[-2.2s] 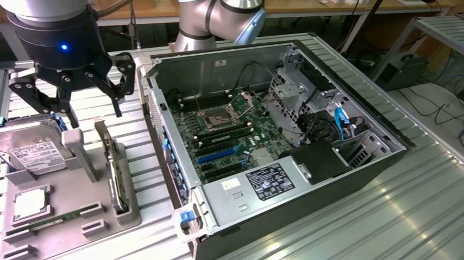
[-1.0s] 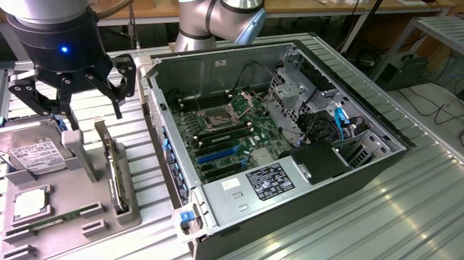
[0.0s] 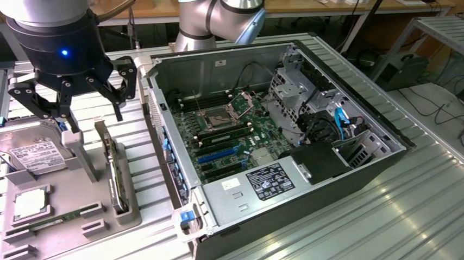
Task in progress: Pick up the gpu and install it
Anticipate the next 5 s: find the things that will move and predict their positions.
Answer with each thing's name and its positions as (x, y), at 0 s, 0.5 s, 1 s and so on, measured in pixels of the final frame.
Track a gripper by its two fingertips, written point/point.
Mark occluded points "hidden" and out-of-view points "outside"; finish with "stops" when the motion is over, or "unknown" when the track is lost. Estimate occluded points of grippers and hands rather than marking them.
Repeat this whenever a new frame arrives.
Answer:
gripper: (117, 118)/(79, 128) (118, 119)/(79, 129) (118, 120)/(79, 131) (118, 122)/(79, 132) (118, 123)/(78, 134) (116, 124)/(77, 135) (117, 127)/(78, 137) (116, 128)/(77, 140) (115, 130)/(76, 141) (116, 135)/(78, 146) (117, 138)/(78, 149)

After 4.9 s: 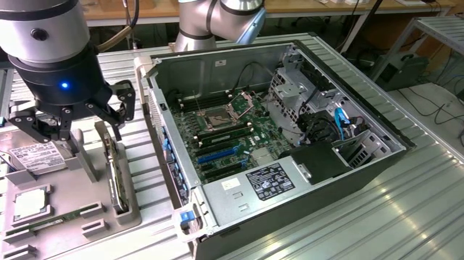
gripper: (117, 137)/(78, 149) (117, 139)/(79, 149) (118, 141)/(79, 151) (118, 143)/(80, 152) (120, 146)/(82, 155) (121, 148)/(84, 157) (122, 151)/(86, 160) (123, 154)/(87, 163) (125, 159)/(89, 168) (126, 162)/(90, 172) (126, 165)/(92, 174)

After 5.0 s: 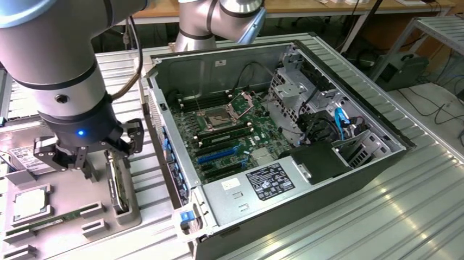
gripper: (126, 165)/(92, 174) (126, 167)/(92, 176) (125, 171)/(93, 179) (123, 176)/(105, 181) (120, 177)/(110, 180) (120, 177)/(110, 180) (120, 177)/(110, 180) (119, 175)/(108, 178) (118, 173)/(107, 176) (117, 170)/(106, 172) (116, 167)/(105, 170)

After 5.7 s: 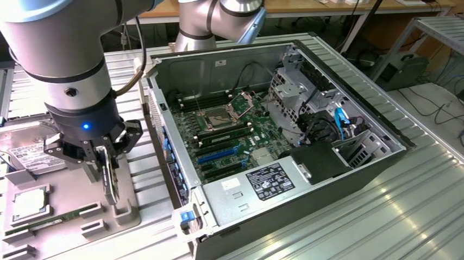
graphics card: (107, 163) (107, 163) (107, 163) (107, 163) (107, 163) (106, 161) (105, 159) (105, 157) (106, 155) (106, 153) (107, 151)
gripper: (115, 165)/(103, 168) (115, 165)/(103, 168) (115, 165)/(103, 168) (114, 165)/(103, 168) (114, 165)/(103, 168) (113, 163)/(102, 166) (112, 160)/(100, 163) (116, 158)/(104, 161) (116, 156)/(104, 159) (115, 151)/(103, 154) (114, 150)/(102, 153)

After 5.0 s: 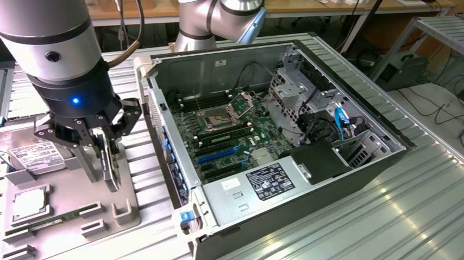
graphics card: (107, 151) (106, 148) (103, 143) (100, 136) (97, 129) (94, 121) (92, 114) (90, 110) (90, 110) (92, 109) (105, 107)
gripper: (114, 150)/(102, 153) (114, 148)/(102, 151) (112, 142)/(99, 145) (108, 133)/(95, 137) (106, 126)/(92, 129) (102, 117)/(88, 120) (100, 110)/(85, 113) (98, 106)/(83, 109) (98, 106)/(83, 110) (100, 106)/(85, 109) (113, 103)/(98, 107)

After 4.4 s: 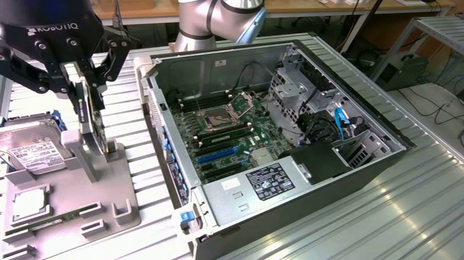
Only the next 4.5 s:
graphics card: (90, 110) (102, 107) (114, 105) (125, 103) (133, 101) (142, 99) (151, 96) (161, 94) (169, 93) (178, 92)
gripper: (99, 106)/(83, 109) (109, 104)/(94, 107) (121, 102)/(107, 105) (132, 100)/(117, 103) (140, 98)/(126, 101) (147, 97)/(134, 100) (155, 96)/(142, 99) (164, 94)/(151, 97) (172, 93)/(159, 95) (181, 91)/(168, 94)

